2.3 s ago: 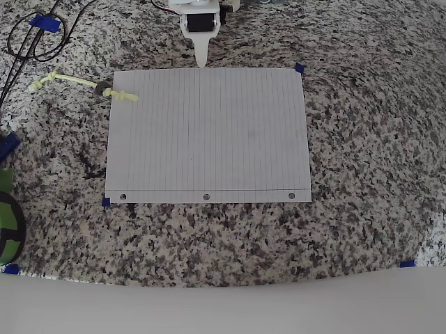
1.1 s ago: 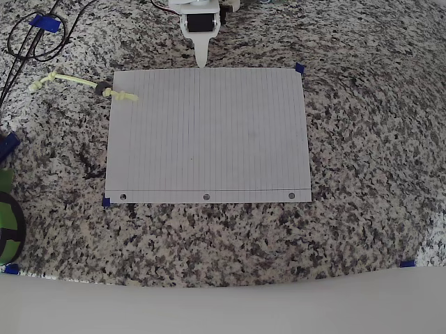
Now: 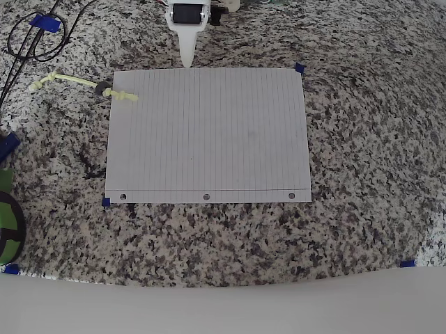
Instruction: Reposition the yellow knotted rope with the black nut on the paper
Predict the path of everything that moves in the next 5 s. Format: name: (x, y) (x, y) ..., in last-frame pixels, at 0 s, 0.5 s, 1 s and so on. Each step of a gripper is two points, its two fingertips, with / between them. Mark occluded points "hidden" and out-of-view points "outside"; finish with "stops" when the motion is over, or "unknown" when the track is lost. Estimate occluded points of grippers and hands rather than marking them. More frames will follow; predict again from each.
yellow knotted rope with black nut: (87, 85) (87, 85) (87, 85) (87, 85) (87, 85) (86, 83) (84, 80) (83, 77) (87, 83) (106, 90) (139, 92)
white gripper: (187, 68)/(187, 64) (169, 68)/(171, 63) (147, 72)/(152, 67) (111, 90)/(123, 79) (111, 101)/(122, 86) (111, 104)/(121, 89) (113, 100)/(120, 90) (114, 96)/(118, 90) (105, 93)/(109, 87) (114, 87)/(117, 81) (161, 79)/(162, 74)

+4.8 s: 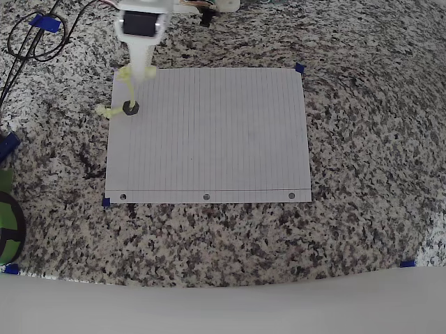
yellow knotted rope with black nut: (128, 93) (154, 90) (182, 98) (194, 110) (194, 110) (194, 110) (194, 110) (194, 110) (191, 112) (191, 112) (186, 110)
white gripper: (139, 81)/(140, 76) (195, 77)/(194, 72) (233, 82)/(224, 73) (233, 92)/(222, 78) (192, 102)/(190, 87) (162, 116)/(157, 101) (152, 125)/(136, 108) (147, 131)/(131, 116) (140, 126)/(130, 118) (139, 124)/(130, 117) (134, 121)/(127, 115)

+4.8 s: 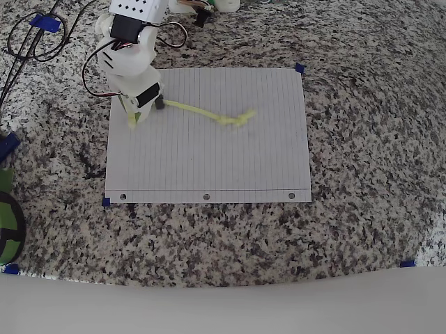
yellow knotted rope with black nut: (190, 112) (180, 107) (130, 93) (83, 47) (106, 55) (127, 65) (148, 75) (165, 82) (178, 84) (188, 91) (197, 98)
white gripper: (137, 123)/(130, 116) (128, 118)/(122, 113) (75, 79)/(74, 73) (56, 22)/(57, 17) (73, 37)/(73, 30) (110, 60)/(108, 54) (159, 74)/(151, 70) (204, 80)/(189, 80) (230, 82)/(215, 87) (250, 81)/(227, 88) (268, 79)/(237, 88)

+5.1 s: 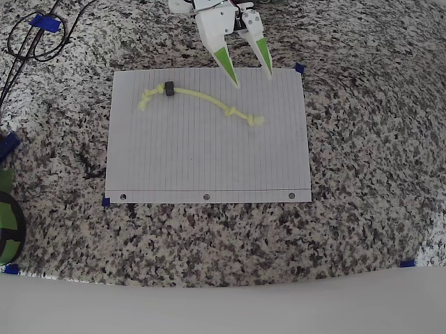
white gripper: (271, 79)/(238, 88) (230, 79)/(208, 76) (195, 77)/(182, 65) (178, 65)/(176, 58) (164, 74)/(164, 68) (150, 99)/(151, 91) (140, 74)/(141, 70) (156, 69)/(158, 65) (173, 65)/(176, 62) (177, 65)/(180, 62) (179, 66)/(181, 63)

